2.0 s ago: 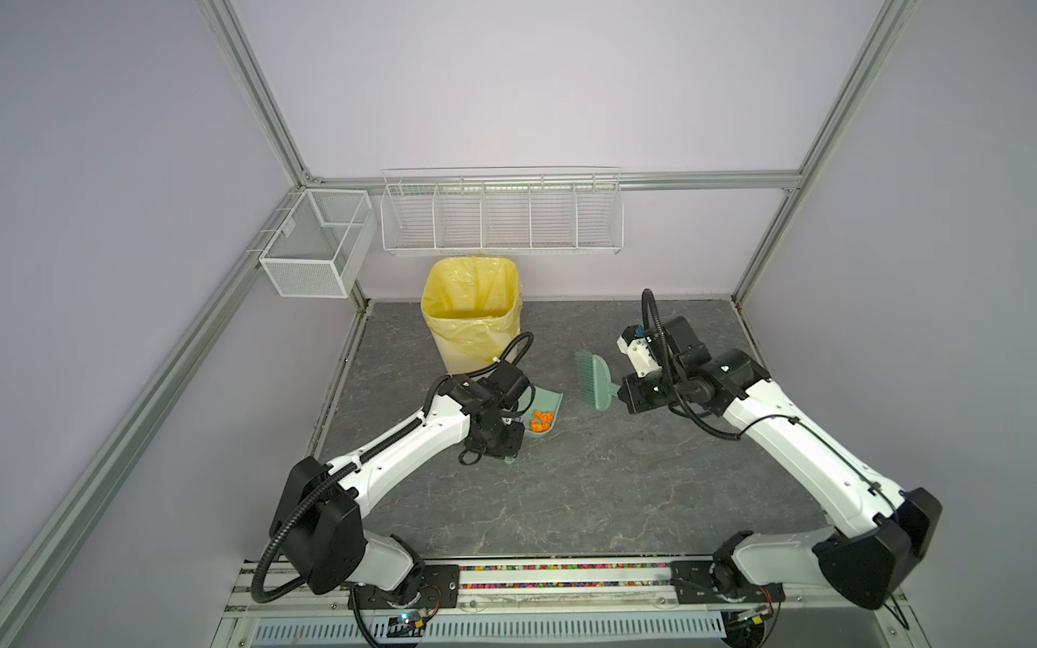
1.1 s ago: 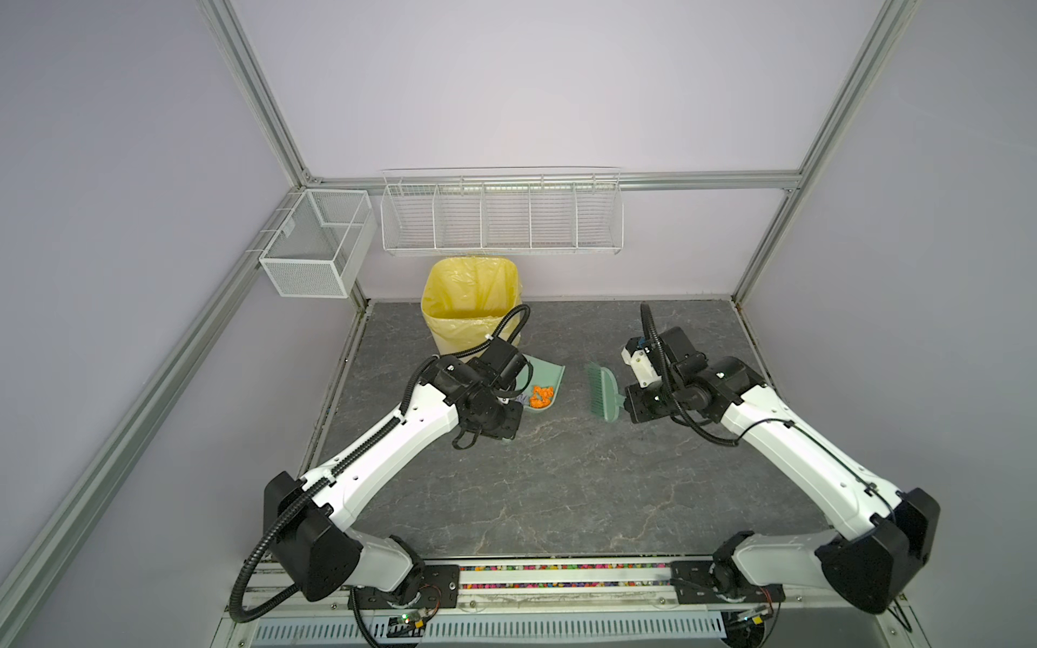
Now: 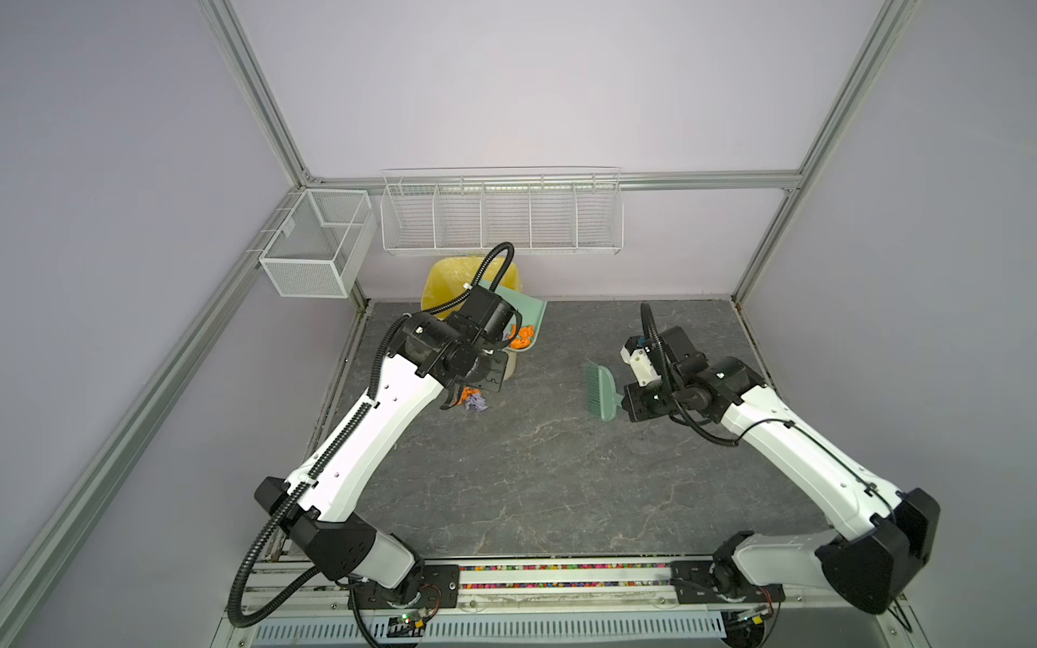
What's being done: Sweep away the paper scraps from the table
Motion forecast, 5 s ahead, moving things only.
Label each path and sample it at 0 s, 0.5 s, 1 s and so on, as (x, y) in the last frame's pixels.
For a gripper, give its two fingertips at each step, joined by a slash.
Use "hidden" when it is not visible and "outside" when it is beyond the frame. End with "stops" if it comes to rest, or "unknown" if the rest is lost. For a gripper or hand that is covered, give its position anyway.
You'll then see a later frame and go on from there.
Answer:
green dustpan: (518, 321) (483, 288) (459, 262) (458, 266) (457, 270) (457, 274) (467, 256) (483, 264) (509, 316) (496, 333) (489, 355)
green hand brush: (604, 394) (601, 394) (599, 397) (600, 397) (601, 398) (601, 399) (599, 399) (577, 390) (544, 407) (510, 422) (483, 410)
orange paper scrap: (522, 337) (489, 305) hidden hidden hidden hidden hidden hidden hidden hidden hidden
robot's left gripper: (482, 371)/(483, 371) (454, 344)/(455, 344) (443, 326)/(444, 326) (420, 307)/(421, 307) (431, 310)/(431, 311) (435, 307)/(435, 307) (446, 307)/(446, 307) (463, 326)/(463, 327) (470, 359)/(471, 360) (462, 380)/(463, 381) (454, 405)/(455, 406)
robot's right gripper: (624, 405)/(627, 404) (622, 406)/(624, 405) (620, 409)/(623, 409) (620, 410)/(623, 410) (620, 412)/(623, 411) (623, 413)/(625, 412) (620, 413)/(623, 412) (600, 405)/(603, 405) (570, 418)/(572, 418) (536, 431)/(538, 432) (500, 414)/(502, 415)

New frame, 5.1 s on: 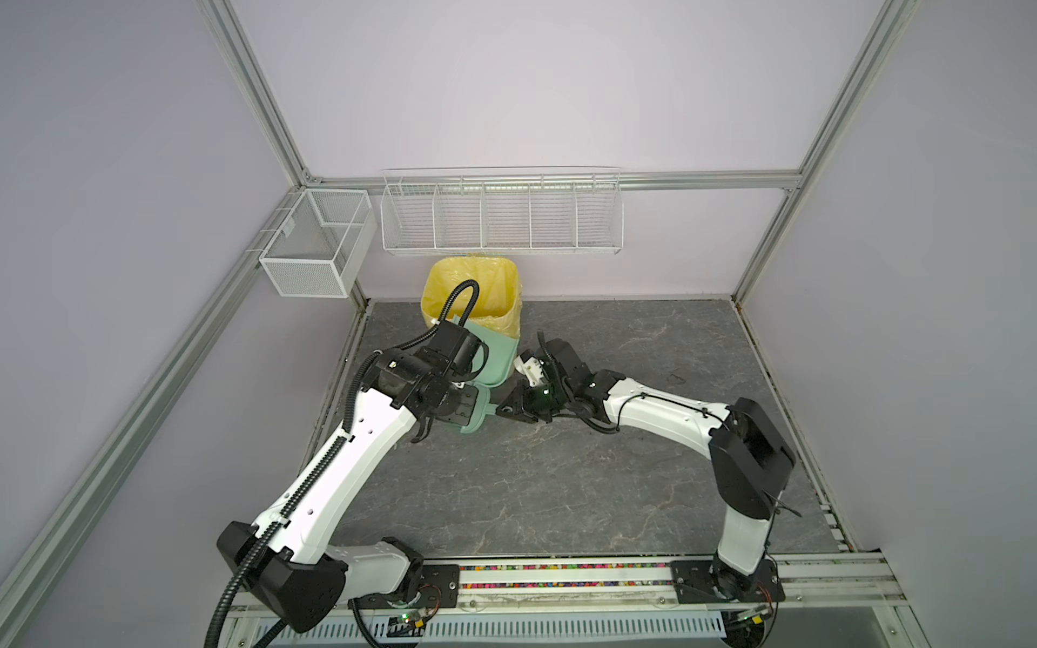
green dustpan: (488, 358) (484, 360) (486, 361) (498, 371) (518, 386) (538, 406) (558, 427) (575, 447) (575, 455) stops
green hand brush: (480, 408) (465, 403) (483, 403) (521, 403) (574, 406) (604, 396) (626, 382) (643, 370) (632, 372) (621, 375) (608, 387)
robot's left gripper: (453, 406)/(454, 406) (450, 408)/(451, 408) (451, 410)/(452, 410) (462, 416)/(463, 416) (483, 432)/(484, 432) (510, 441)/(511, 442) (532, 462)/(532, 462) (539, 482)/(540, 482) (539, 487)/(540, 487) stops
robot's right gripper: (496, 412)/(498, 413) (482, 408)/(484, 409) (497, 405)/(499, 407) (536, 409)/(538, 411) (595, 410)/(596, 411) (617, 392)/(619, 393) (649, 369)/(652, 369) (656, 369)/(659, 368) (643, 365)/(645, 364) (630, 365)/(633, 364) (614, 377)/(616, 376)

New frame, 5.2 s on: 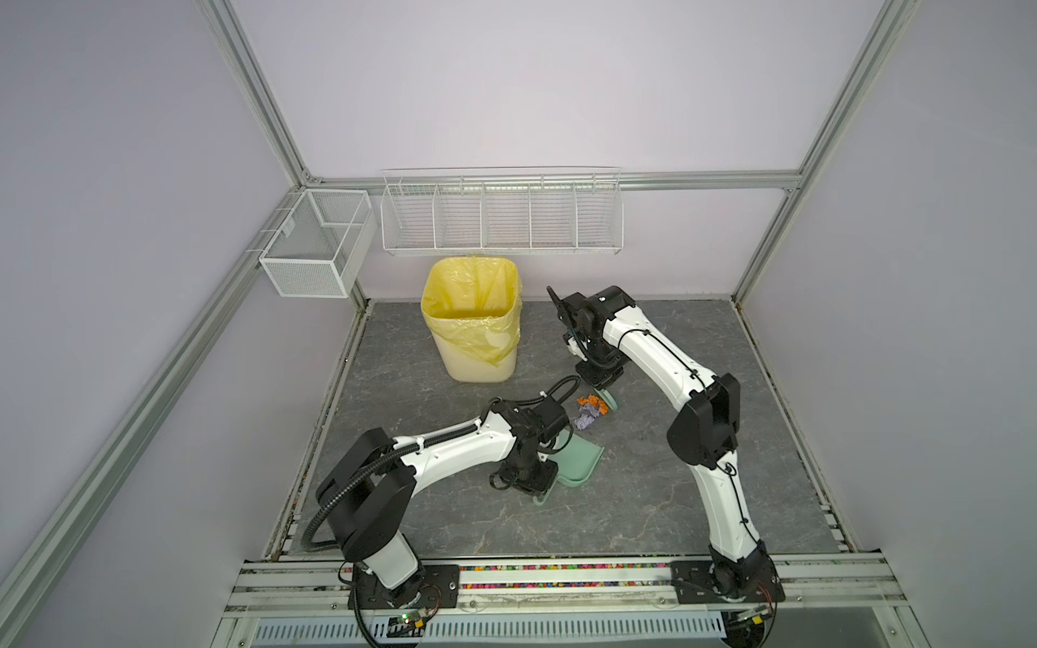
green dustpan: (574, 462) (567, 450) (567, 446) (566, 443) (565, 441) (564, 437) (563, 429) (567, 406) (572, 373) (566, 352) (545, 326)
green hand brush: (603, 392) (593, 402) (577, 423) (580, 416) (583, 410) (600, 393) (615, 377) (626, 368) (636, 365) stops
orange paper scrap: (593, 403) (585, 413) (561, 446) (558, 441) (556, 437) (554, 435) (554, 428) (557, 407) (561, 379) (559, 359) (544, 336)
robot's left gripper: (537, 493)/(537, 493) (534, 482)/(535, 482) (534, 480)/(534, 480) (533, 479)/(534, 480) (532, 474)/(533, 474) (529, 473)/(530, 473) (530, 465)/(530, 465) (534, 442)/(534, 442) (536, 409)/(537, 409) (529, 390)/(530, 390) (507, 368)/(508, 368)
robot's right gripper: (606, 387)/(608, 385) (600, 397)/(602, 396) (586, 415)/(588, 413) (586, 418)/(588, 417) (601, 408)/(604, 406) (611, 397)/(613, 396) (632, 383)/(635, 382) (643, 379)/(646, 379) (654, 375)/(657, 375) (659, 379)/(662, 379) (658, 384)/(661, 385)

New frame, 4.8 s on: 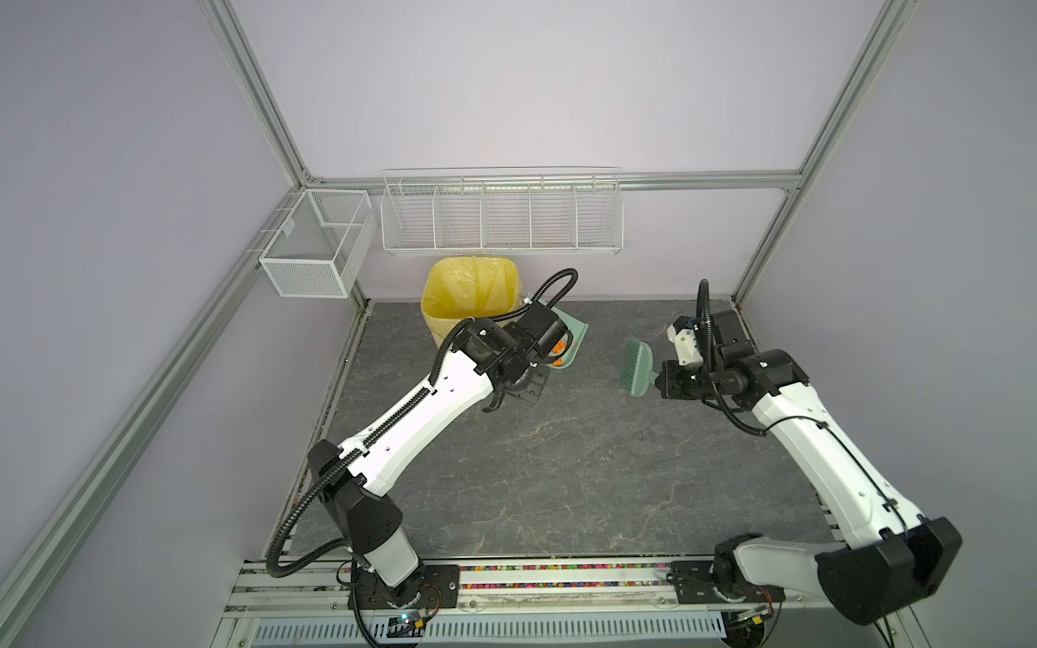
green dustpan: (561, 342) (527, 308) (481, 280) (454, 256) (439, 248) (444, 261) (444, 272) (446, 272) (456, 251) (486, 254) (532, 291)
orange paper scrap: (557, 350) (528, 319) (486, 293) hidden hidden hidden hidden hidden hidden hidden hidden
robot's left gripper: (519, 381)/(520, 382) (491, 353)/(492, 353) (452, 332)/(453, 332) (438, 318)/(439, 319) (427, 310)/(428, 311) (425, 313)/(426, 313) (421, 313)/(421, 314) (421, 307)/(421, 308) (430, 301)/(431, 302) (461, 318)/(462, 319) (499, 342)/(500, 342)
robot's right gripper: (657, 383)/(660, 383) (659, 387)/(662, 387) (658, 390)/(660, 390) (655, 392)/(657, 393) (653, 391)/(656, 391) (652, 394)/(654, 394) (651, 398)/(654, 399) (651, 402)/(654, 402) (651, 402)/(654, 402) (649, 402)/(651, 403) (663, 394)/(666, 395)

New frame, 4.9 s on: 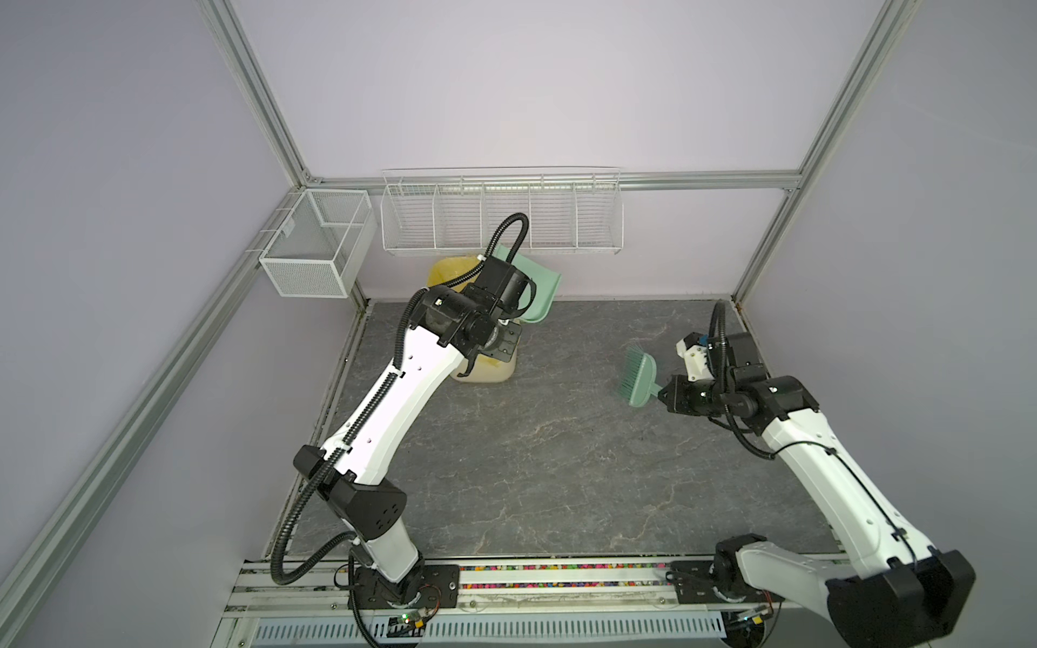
green dustpan: (528, 288) (559, 308) (575, 337) (582, 345) (594, 360) (595, 366) (594, 368) (589, 368) stops
green hand brush: (642, 379) (671, 366) (669, 355) (656, 353) (645, 344) (624, 354) (610, 363) (604, 369) stops
robot's left gripper: (494, 339)/(495, 339) (526, 353)/(527, 353) (544, 373)/(544, 373) (556, 381)/(557, 381) (573, 390)/(573, 391) (579, 399)/(579, 399) (575, 394)/(586, 396) (562, 387)/(582, 392) (537, 394)/(565, 400) (515, 385)/(556, 392) (469, 391)/(514, 395)
robot's right gripper: (660, 396)/(662, 396) (688, 386)/(690, 387) (684, 379)/(687, 380) (669, 375)/(671, 376) (659, 368)/(661, 370) (642, 375)/(644, 376) (619, 380)/(621, 381) (613, 377)/(614, 379) (607, 386)/(613, 392) (605, 392)/(622, 408) (626, 377)/(649, 395)

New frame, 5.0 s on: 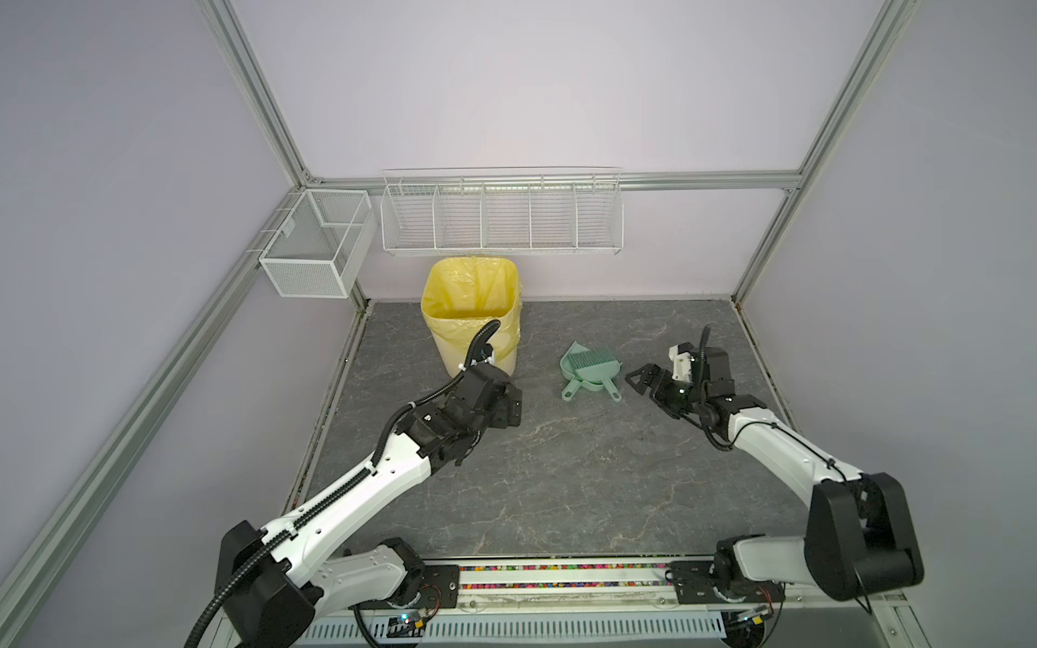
robot's left gripper: (469, 391)/(514, 395) (413, 404)/(456, 398) (396, 387)/(439, 379) (391, 391)/(432, 383) (388, 387)/(429, 378) stops
robot's right gripper: (626, 377)/(649, 395) (680, 367)/(707, 385) (712, 372)/(743, 394) (726, 386)/(759, 411) (735, 396)/(769, 420) (726, 401)/(761, 422) (729, 396)/(764, 417) (716, 385)/(753, 402) (689, 383)/(726, 388) stops

